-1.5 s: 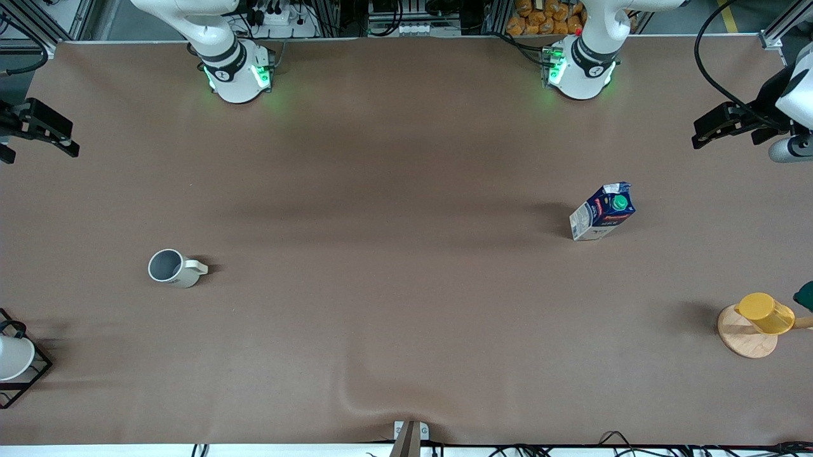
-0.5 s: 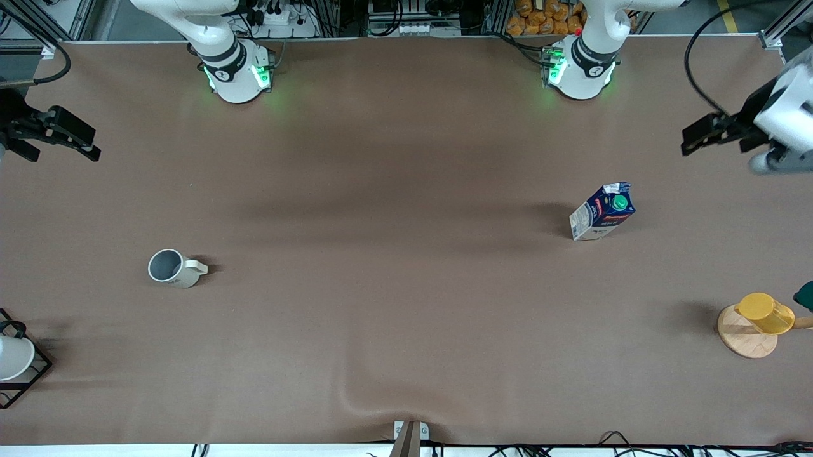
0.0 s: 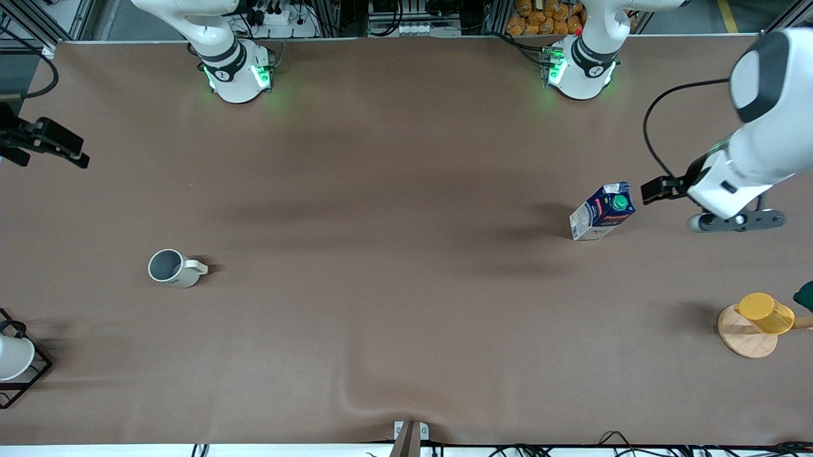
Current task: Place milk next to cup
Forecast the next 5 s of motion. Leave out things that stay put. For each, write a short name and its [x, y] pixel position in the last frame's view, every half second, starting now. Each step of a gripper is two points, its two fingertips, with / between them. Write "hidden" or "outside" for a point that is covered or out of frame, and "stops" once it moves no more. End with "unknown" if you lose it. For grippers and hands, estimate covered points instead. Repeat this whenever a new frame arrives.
light grey mug: [175, 268] [175, 268] [175, 268] [176, 268] [176, 269] [178, 271] [187, 267] [245, 262] [346, 259] [398, 263] [400, 264]
blue and white milk carton: [602, 212] [602, 212] [602, 212] [602, 212] [602, 212] [602, 212] [602, 212] [605, 214] [611, 219] [605, 217] [573, 210]
robot's left gripper: [646, 201]/[692, 198] [625, 201]/[666, 199] [616, 203]/[656, 201] [608, 205]/[647, 203] [604, 207]/[642, 205] [600, 204]/[635, 202] [604, 204]/[628, 203] [608, 205]/[624, 204] [616, 209]/[633, 208] [616, 205]/[633, 205] [582, 194]/[600, 195]
robot's right gripper: [30, 161]/[85, 163] [50, 198]/[99, 200] [71, 251]/[113, 250] [108, 275]/[142, 271] [128, 275]/[155, 271] [152, 272]/[155, 272] [157, 267]/[159, 267] [200, 264]/[202, 264] [326, 247]/[327, 248] [393, 254]/[394, 255] [383, 253]/[384, 254]

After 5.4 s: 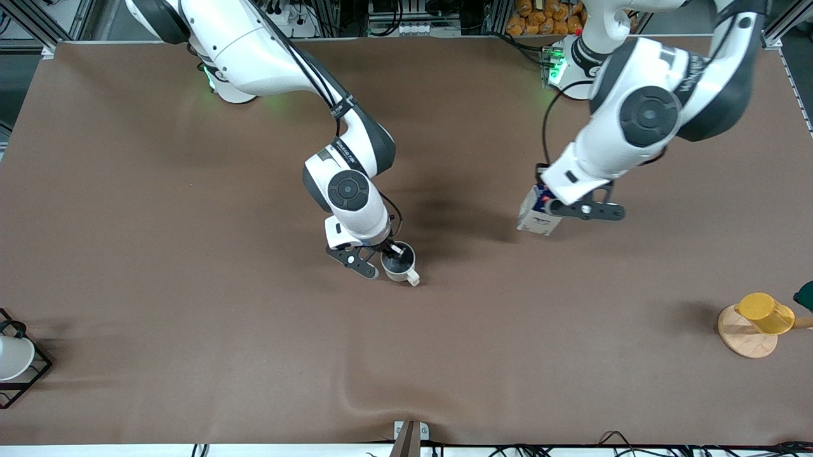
blue and white milk carton: [544, 204] [498, 207] [466, 206] [435, 206] [419, 206] [415, 207] [409, 209] [407, 214] stops
robot's left gripper: [547, 186]/[565, 188] [497, 186]/[515, 187] [449, 184]/[466, 184] [425, 187]/[442, 188] [415, 189]/[431, 191] [412, 193]/[428, 194] [406, 195]/[422, 196] [407, 202]/[423, 203] [405, 207]/[421, 208] [394, 210]/[430, 212] [385, 204]/[423, 207]
robot's right gripper: [380, 250]/[390, 255] [359, 228]/[390, 248] [271, 219]/[308, 239] [143, 209]/[184, 222] [59, 196]/[105, 196] [10, 197]/[58, 190] [36, 199]/[84, 190] [46, 194]/[95, 185] [39, 182]/[93, 175] stops

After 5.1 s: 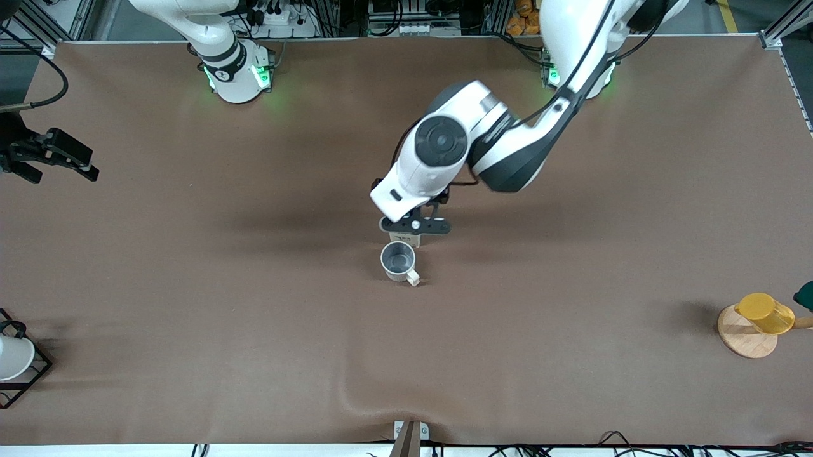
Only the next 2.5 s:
robot's left gripper: [386, 200]/[426, 202] [512, 210]/[561, 202] [608, 202]/[659, 191] [670, 182]/[722, 172] [695, 177]/[745, 165] [701, 174]/[751, 164]

